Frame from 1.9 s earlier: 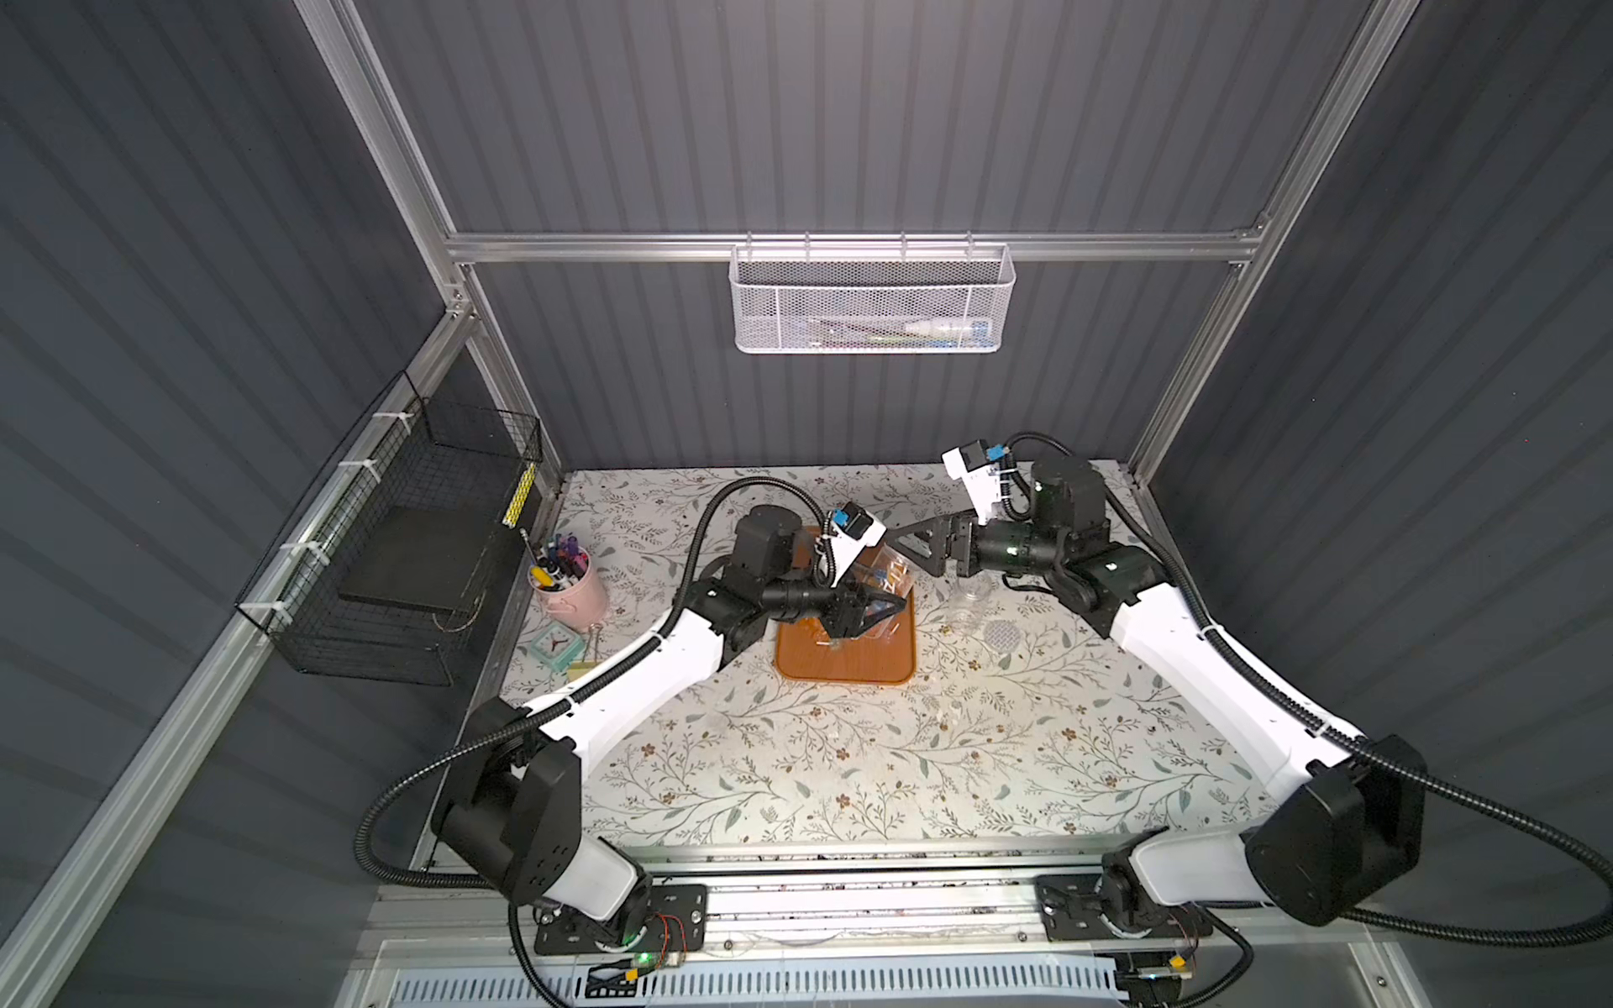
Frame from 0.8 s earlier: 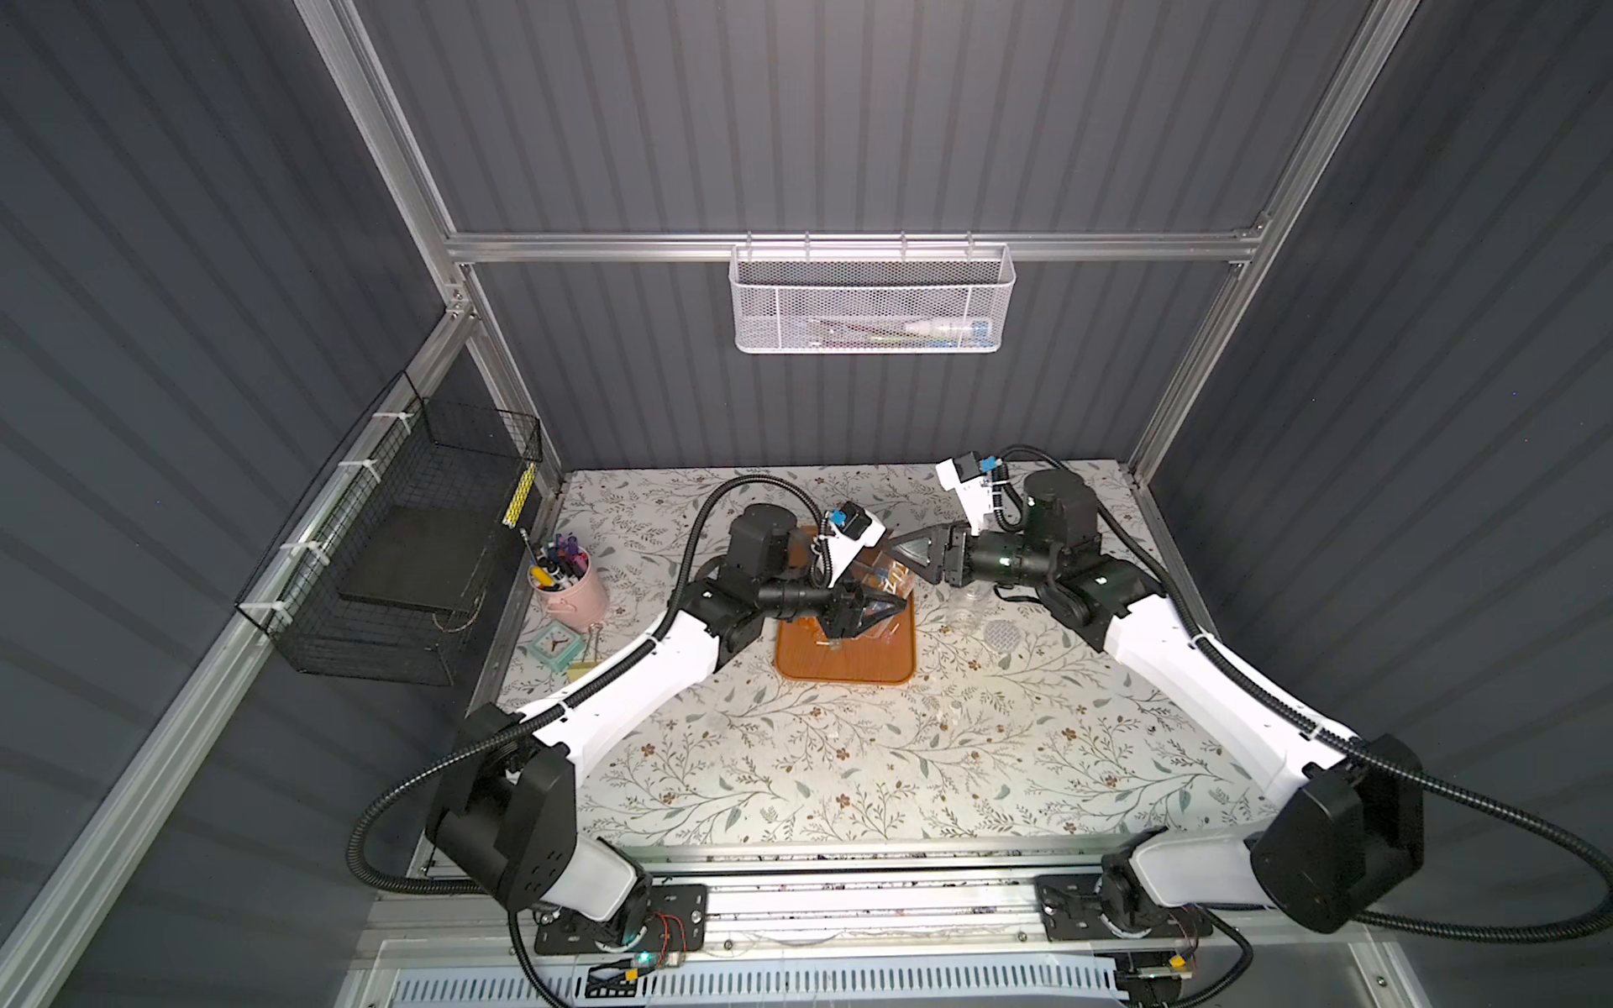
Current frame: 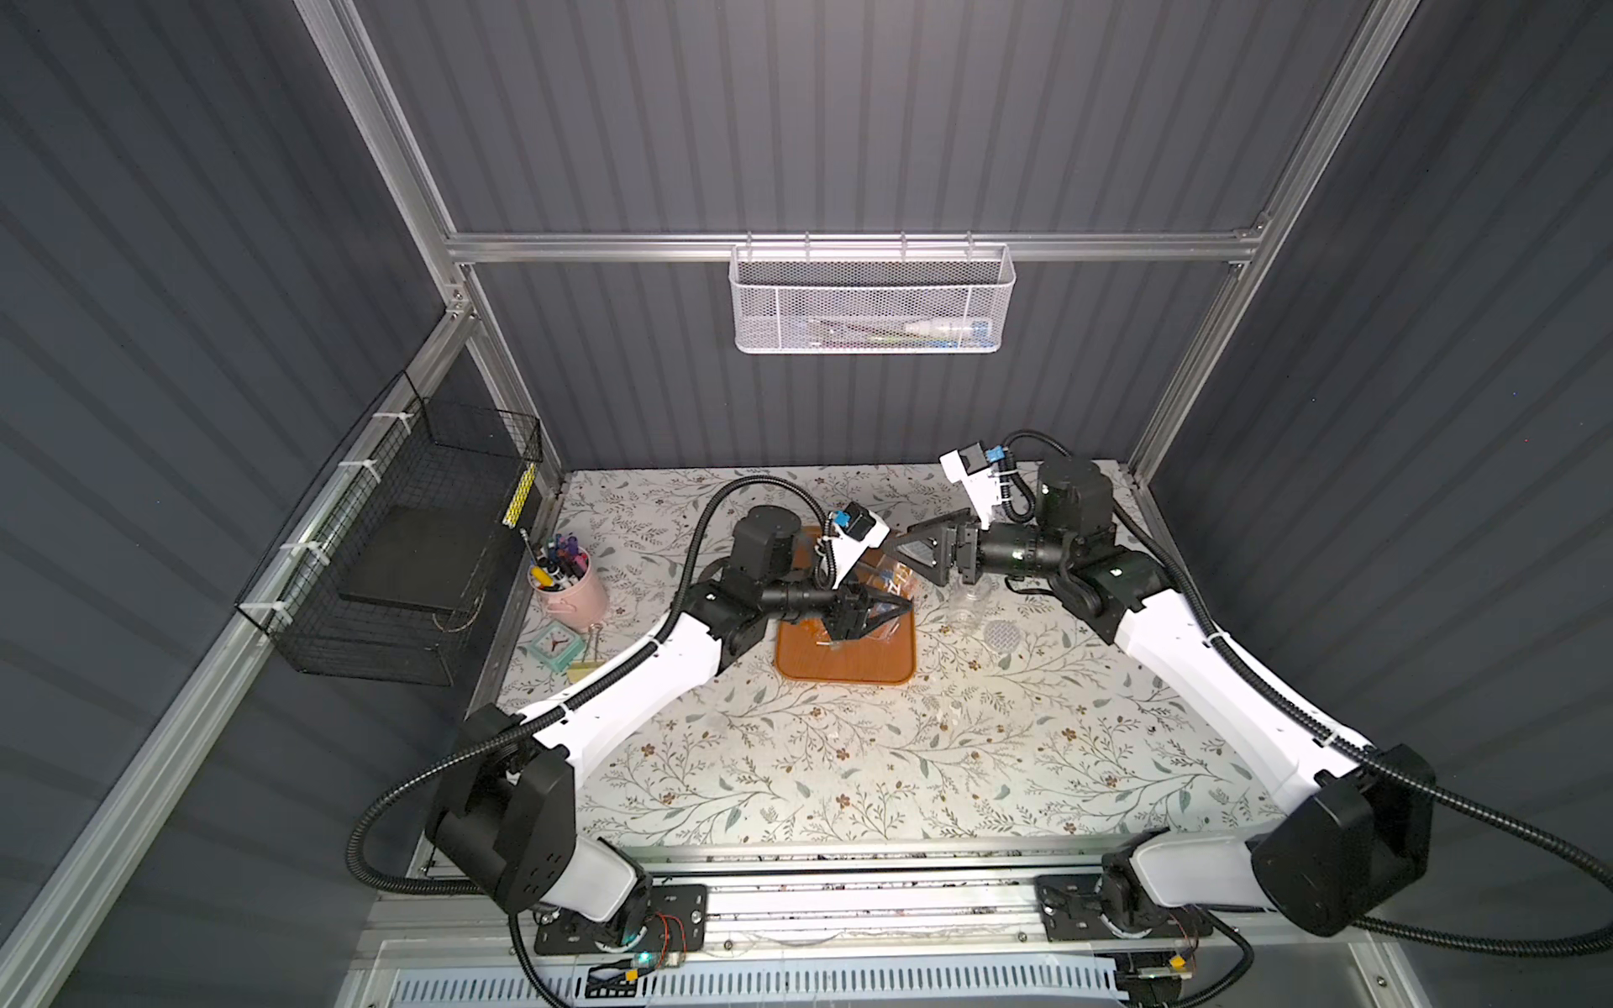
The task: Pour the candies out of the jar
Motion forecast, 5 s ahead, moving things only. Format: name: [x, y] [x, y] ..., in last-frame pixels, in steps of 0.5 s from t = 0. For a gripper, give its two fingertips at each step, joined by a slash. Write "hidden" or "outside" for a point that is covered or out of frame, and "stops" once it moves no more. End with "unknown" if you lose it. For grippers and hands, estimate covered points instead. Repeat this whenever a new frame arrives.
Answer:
clear plastic jar: [890, 585] [883, 579] [883, 580] [890, 585] [892, 590] [894, 591] [889, 586] [876, 575] [865, 576] [842, 607] [831, 615]
round translucent jar lid: [905, 557] [898, 552] [898, 552] [905, 557] [912, 562] [953, 613] [1002, 682] [1016, 704] stops
colorful lollipop candies: [890, 587] [883, 582] [883, 582] [890, 587] [892, 592] [894, 594] [887, 590] [875, 582] [865, 582] [844, 607] [840, 619]
robot's left gripper: [889, 579]/[907, 603] [875, 570]/[897, 594] [872, 573]/[896, 597] [891, 581]/[906, 607] [902, 584]/[912, 610] [902, 591]/[913, 617] [889, 584]/[905, 609] [866, 580]/[887, 603] [850, 577]/[874, 599] [840, 601]/[859, 626] [785, 617]/[801, 645]
robot's right gripper: [888, 550]/[908, 530] [878, 542]/[903, 539] [879, 533]/[900, 536] [887, 547]/[899, 538] [898, 553]/[904, 539] [895, 553]/[909, 531] [900, 544]/[923, 530] [934, 524]/[967, 519] [961, 526]/[1011, 534] [974, 533]/[1026, 544] [978, 540]/[1030, 551]

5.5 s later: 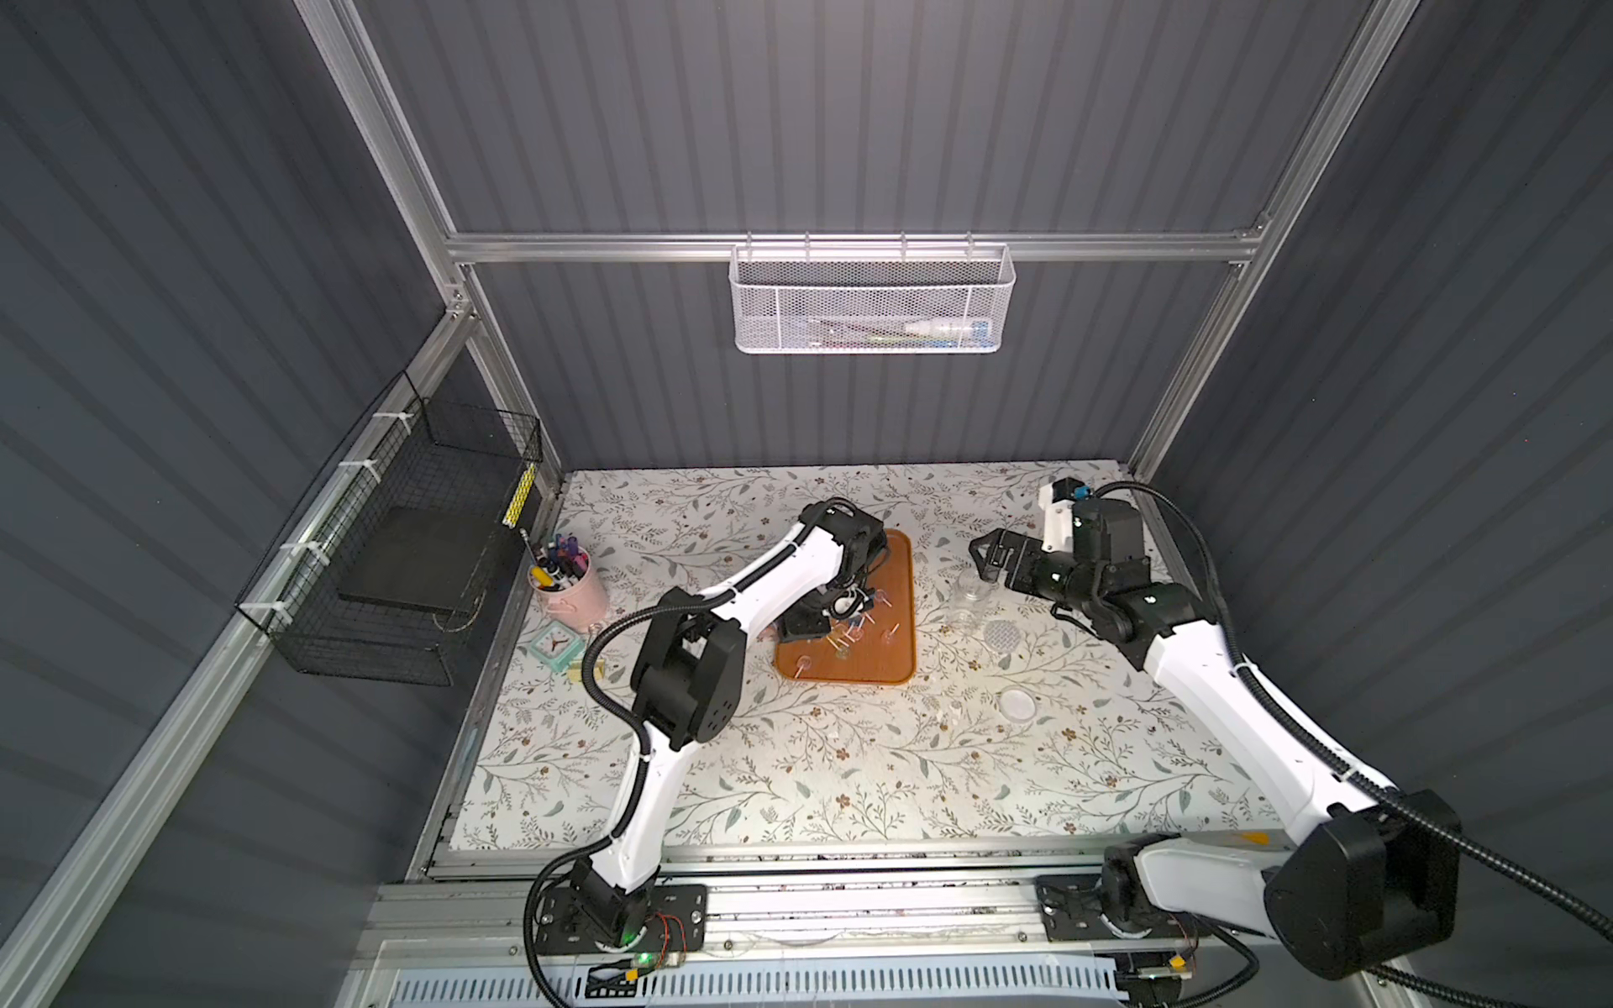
clear plastic jar: [827, 612] [832, 594] [835, 589] [842, 583] [845, 585] [843, 595] [828, 559] [817, 515] [828, 544] [831, 572] [837, 576]
robot's left gripper: [772, 607]/[778, 639] [788, 575]/[787, 607] [809, 552]/[795, 579] [818, 533]/[801, 560] [820, 531]/[799, 555] [826, 536]/[803, 558] [831, 503]/[821, 534] [797, 512]/[811, 540] [815, 519]/[825, 551] [789, 536]/[776, 564] [795, 523]/[779, 550]

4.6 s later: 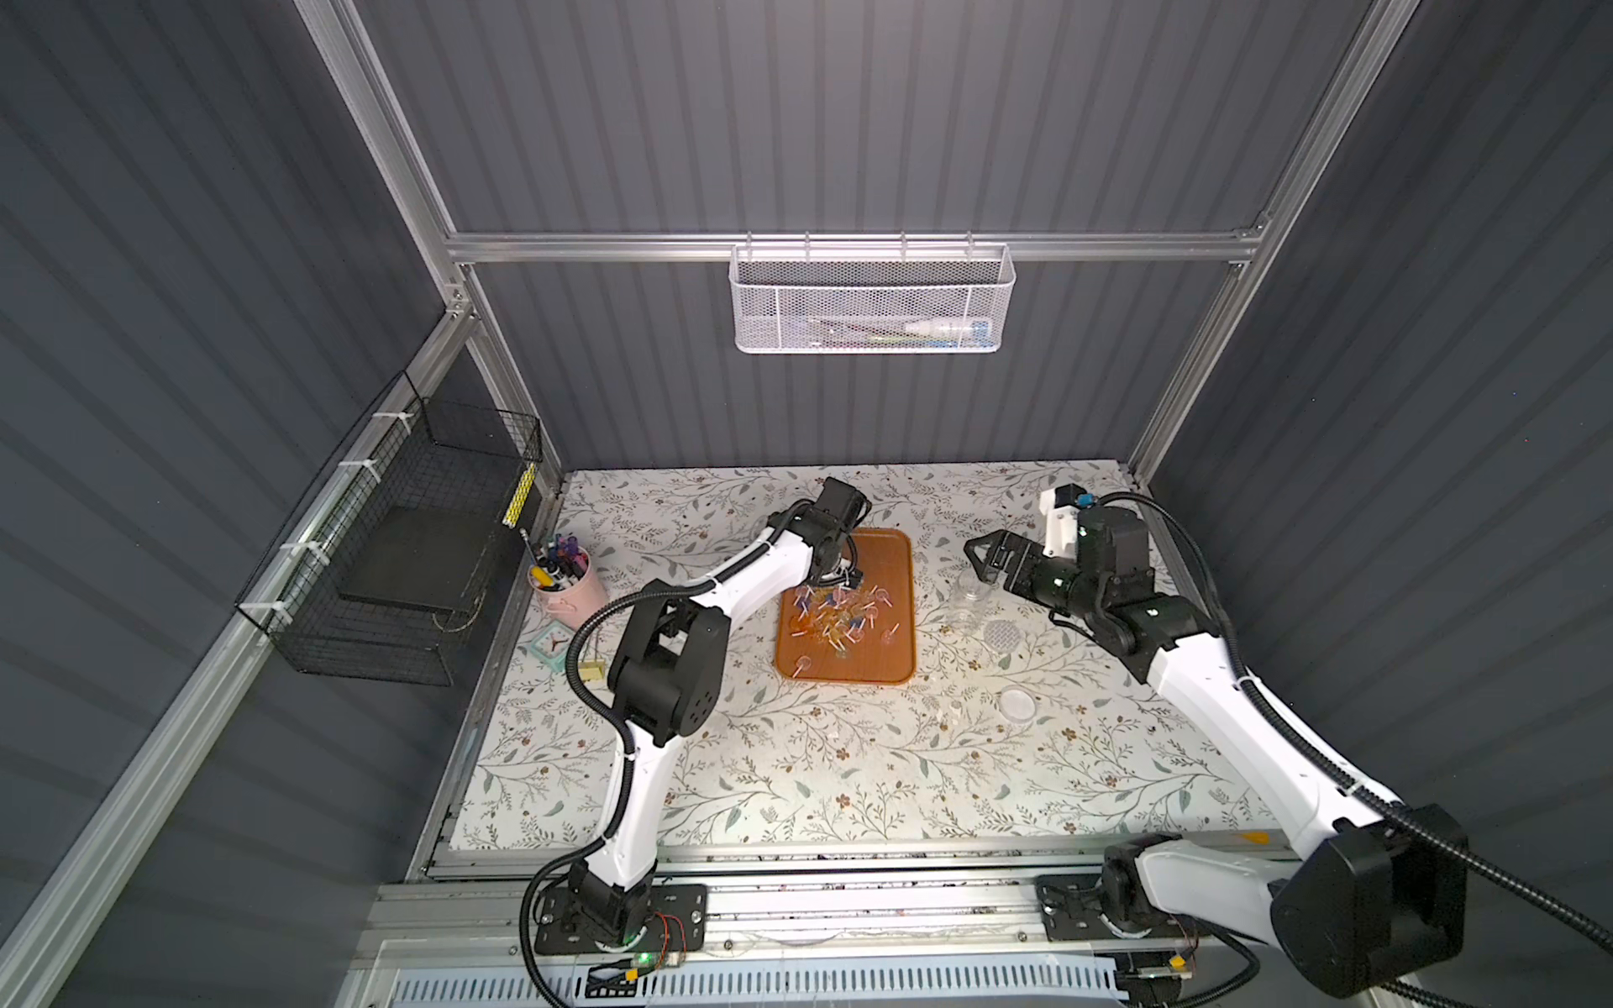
clear plastic jar: [832, 577] [838, 576] [842, 575] [819, 533] [817, 488] [860, 536] [882, 570] [886, 575] [887, 577] [913, 604] [941, 666]
robot's left gripper: [789, 530]/[774, 558] [796, 522]/[780, 549] [806, 524]/[790, 551] [807, 508]/[802, 541] [802, 476]/[820, 505] [860, 543]/[875, 557] [892, 561]/[907, 581] [891, 561]/[906, 580] [887, 557]/[912, 588] [871, 561]/[902, 591] [765, 535]/[820, 545]
robot's right gripper: [970, 542]/[1015, 557] [969, 543]/[1015, 558] [969, 543]/[1015, 558] [972, 542]/[1017, 556] [959, 544]/[999, 554] [909, 549]/[938, 547] [885, 547]/[911, 544] [887, 546]/[907, 544] [888, 547]/[906, 545] [909, 551]/[931, 546] [937, 654]/[966, 643]

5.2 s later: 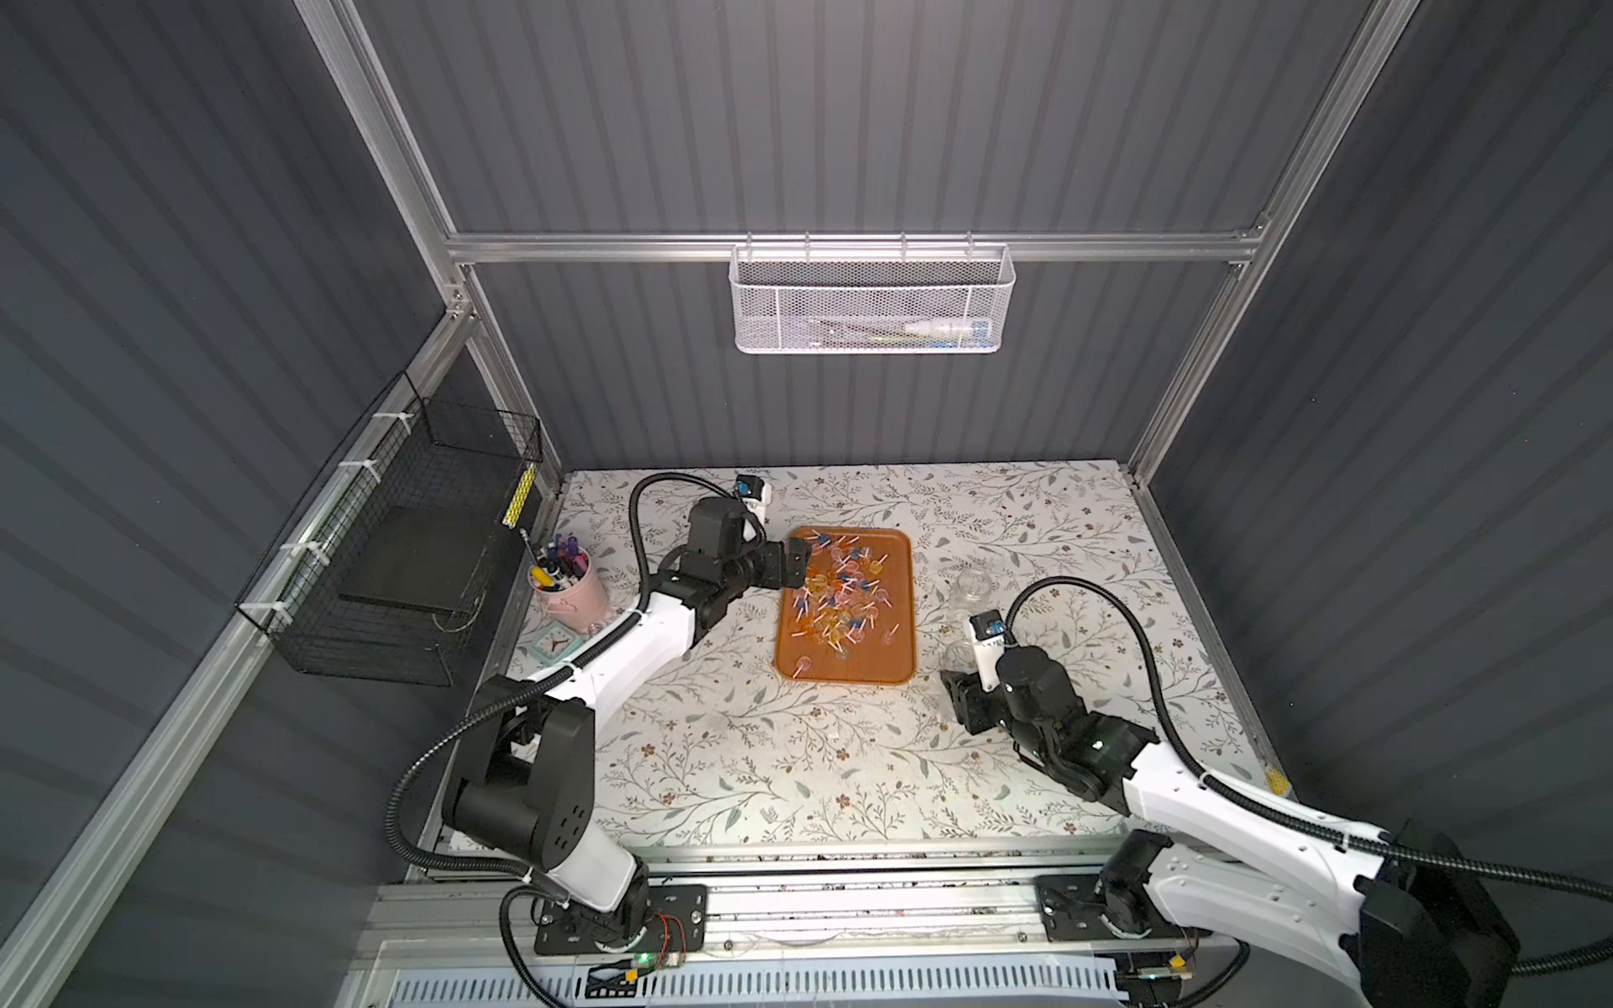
robot's left gripper: [753, 541]/[810, 548] [748, 540]/[806, 545] [746, 544]/[804, 547] [742, 547]/[801, 551] [673, 551]/[737, 554] [640, 612]/[701, 615] [628, 624]/[689, 622] [631, 610]/[692, 609] stops
robot's right gripper: [943, 665]/[974, 654] [954, 656]/[988, 648] [955, 654]/[992, 647] [962, 652]/[1013, 646] [1032, 560]/[1098, 570] [1057, 600]/[1118, 611] [1067, 597]/[1129, 609] stops

